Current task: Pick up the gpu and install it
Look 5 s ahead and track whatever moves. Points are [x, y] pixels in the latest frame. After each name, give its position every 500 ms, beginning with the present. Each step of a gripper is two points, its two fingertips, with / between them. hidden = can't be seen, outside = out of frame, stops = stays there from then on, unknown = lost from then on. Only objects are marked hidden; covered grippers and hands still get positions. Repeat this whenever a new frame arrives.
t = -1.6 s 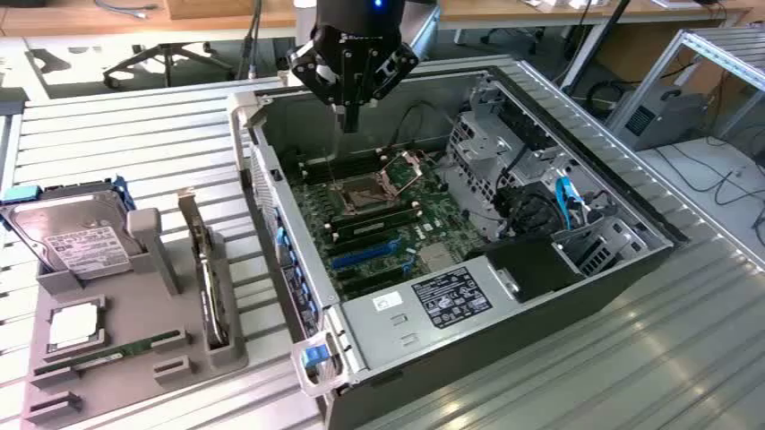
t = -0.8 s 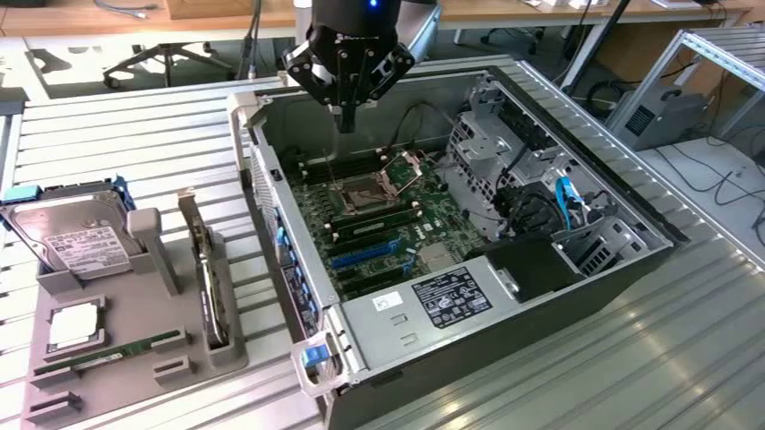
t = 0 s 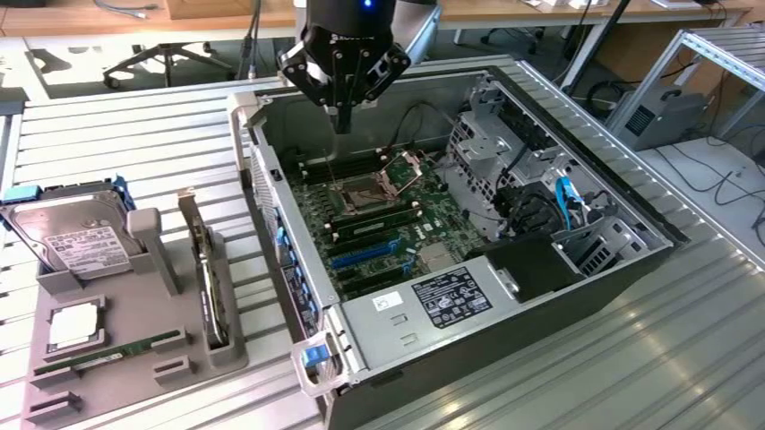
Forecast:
gripper: [342, 127]/[341, 127] [340, 127]/[340, 127] [339, 128]/[338, 128] [337, 128]/[336, 128] [336, 128]/[335, 128] [335, 128]/[334, 128] [334, 128]/[333, 128] [333, 129]/[332, 129] [331, 129]/[330, 129] stops

